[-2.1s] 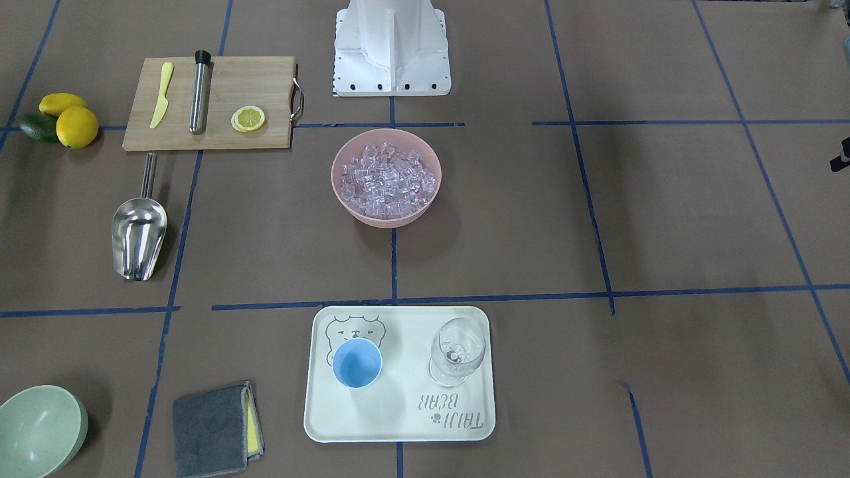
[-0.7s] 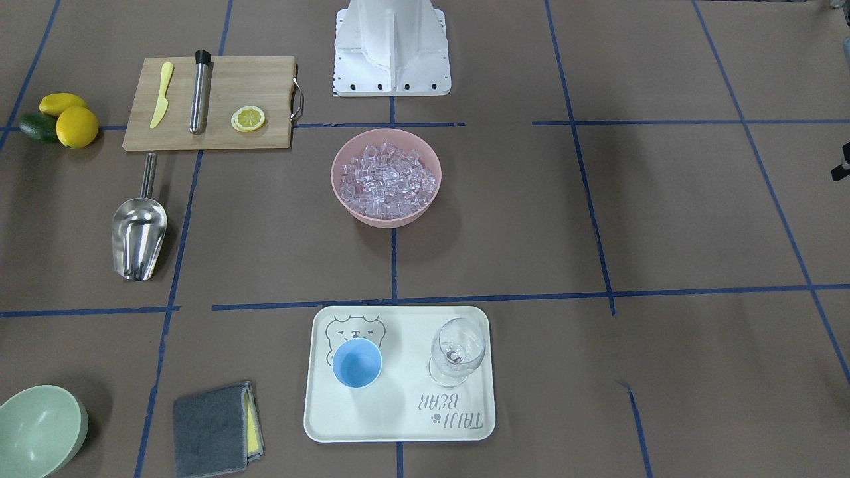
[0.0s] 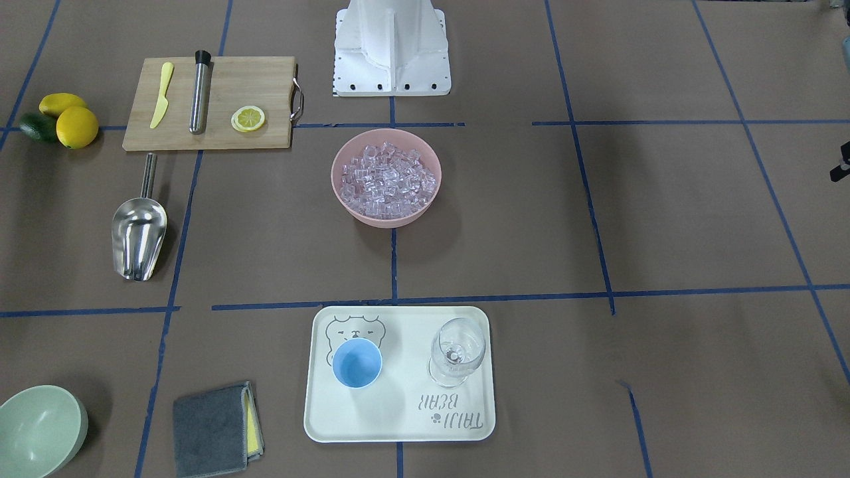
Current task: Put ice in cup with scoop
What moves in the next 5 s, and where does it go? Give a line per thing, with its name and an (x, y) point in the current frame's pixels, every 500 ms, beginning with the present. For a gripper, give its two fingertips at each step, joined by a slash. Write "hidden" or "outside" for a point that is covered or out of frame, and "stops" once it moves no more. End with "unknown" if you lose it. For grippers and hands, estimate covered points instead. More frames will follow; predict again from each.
metal scoop: (139, 228) (139, 228) (139, 228) (139, 228) (139, 228) (139, 228) (139, 228) (136, 228) (147, 222) (170, 210) (193, 197)
robot's left gripper: outside/(830, 179) (818, 216)/(771, 188) (766, 235)/(722, 200) (632, 242)/(603, 197) (532, 228)/(514, 184) (502, 218)/(489, 175) (484, 211)/(476, 170) (466, 205)/(461, 164) (461, 206)/(456, 165) (453, 203)/(449, 163) (449, 202)/(445, 162)
robot's right gripper: outside outside (70, 184)/(19, 189) (131, 170)/(85, 172) (163, 163)/(117, 162) (177, 172)/(131, 169) (176, 174)/(134, 170) (169, 179)/(143, 176) (161, 181)/(150, 180) (175, 166)/(163, 167) (185, 148)/(174, 152)

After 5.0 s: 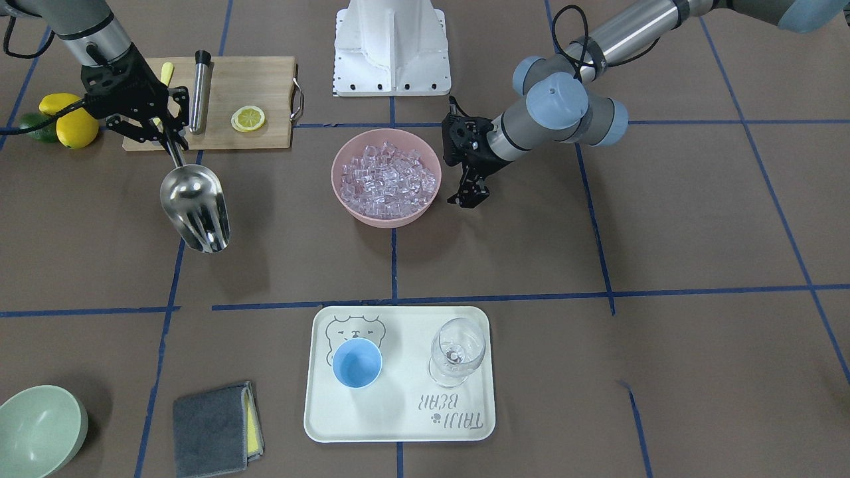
metal scoop: (191, 198) (234, 185) (266, 167) (291, 144) (302, 132) (306, 125) (313, 124) (321, 125) (329, 130) (335, 135) (337, 137)
robot's right gripper: (185, 148)/(174, 153) (201, 140)/(192, 147) (222, 136)/(212, 143) (242, 106)/(233, 113) (249, 83)/(241, 89) (255, 77)/(248, 84) (266, 74)/(259, 80) (274, 75)/(267, 81) (284, 81)/(278, 88) (289, 86)/(283, 93) (290, 89)/(284, 96)

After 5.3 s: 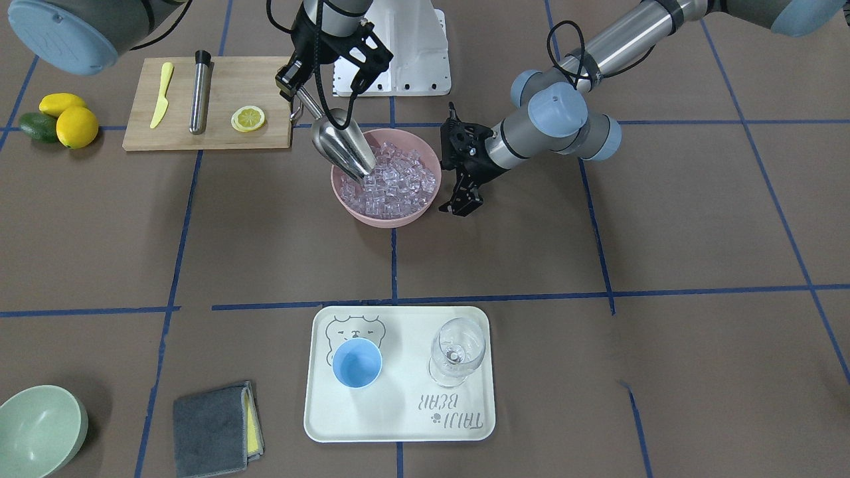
metal scoop: (339, 138) (346, 142) (352, 145) (357, 149) (361, 154) (364, 159) (365, 162) (365, 161) (364, 160) (364, 153) (353, 170)
scoopful of clear ice cubes: (380, 178) (383, 179) (385, 179) (389, 178) (394, 179) (399, 183) (399, 184) (398, 182) (396, 180) (395, 174) (381, 194)
robot's right gripper: (292, 90)/(285, 97) (300, 98)/(293, 105) (301, 107)/(295, 114) (302, 116)/(296, 123) (304, 122)/(299, 130) (307, 130)/(302, 137) (308, 131)/(303, 138) (310, 129)/(304, 137) (308, 129)/(301, 136) (311, 124)/(304, 132) (309, 117)/(302, 124)

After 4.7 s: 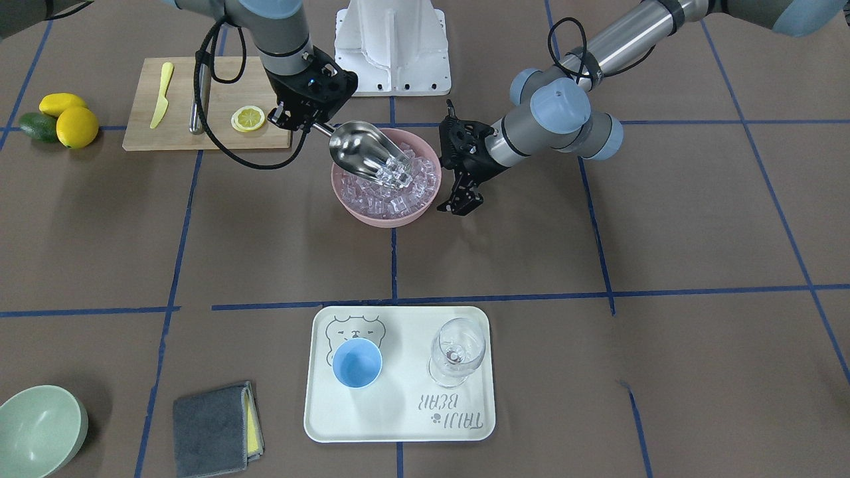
metal scoop: (364, 150) (346, 184) (327, 218) (309, 252) (315, 277) (323, 300) (320, 307) (317, 315) (312, 317) (303, 307) (265, 288)
scoopful of clear ice cubes: (394, 171) (372, 210) (350, 250) (328, 289) (335, 312) (344, 335) (341, 339) (337, 344) (338, 350) (354, 358) (364, 364)
robot's right gripper: (311, 121)/(305, 128) (303, 121)/(295, 128) (276, 143)/(265, 149) (281, 182)/(268, 187) (283, 213)/(271, 219) (282, 234)/(271, 241) (268, 231)/(256, 238) (260, 232)/(248, 240) (257, 234)/(245, 242) (260, 232)/(248, 240) (223, 209)/(210, 215)

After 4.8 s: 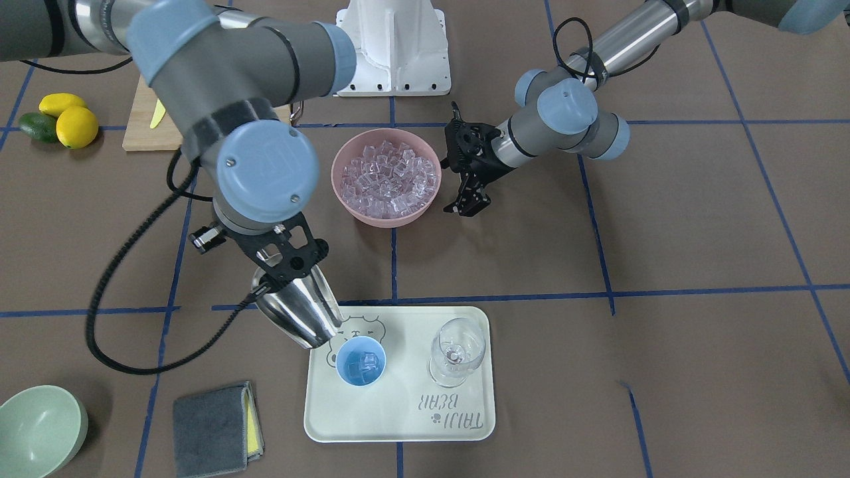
metal scoop: (296, 300) (195, 261) (120, 253) (112, 247) (121, 240) (133, 236) (142, 234) stops
robot's left gripper: (445, 211)/(439, 171) (459, 217)/(450, 176) (524, 235)/(508, 194) (631, 248)/(599, 213) (703, 246)/(662, 218) (728, 245)/(685, 220) (731, 245)/(687, 220) (735, 246)/(690, 221) (769, 247)/(720, 226) outside/(804, 214) outside/(846, 194)
robot's right gripper: (243, 220)/(231, 228) (178, 184)/(164, 188) (135, 184)/(121, 184) (105, 182)/(92, 182) (139, 178)/(127, 178) (157, 178)/(146, 178) (160, 178)/(149, 178) (162, 180)/(150, 180) (172, 180)/(129, 179) (119, 200)/(66, 194) (42, 208)/outside

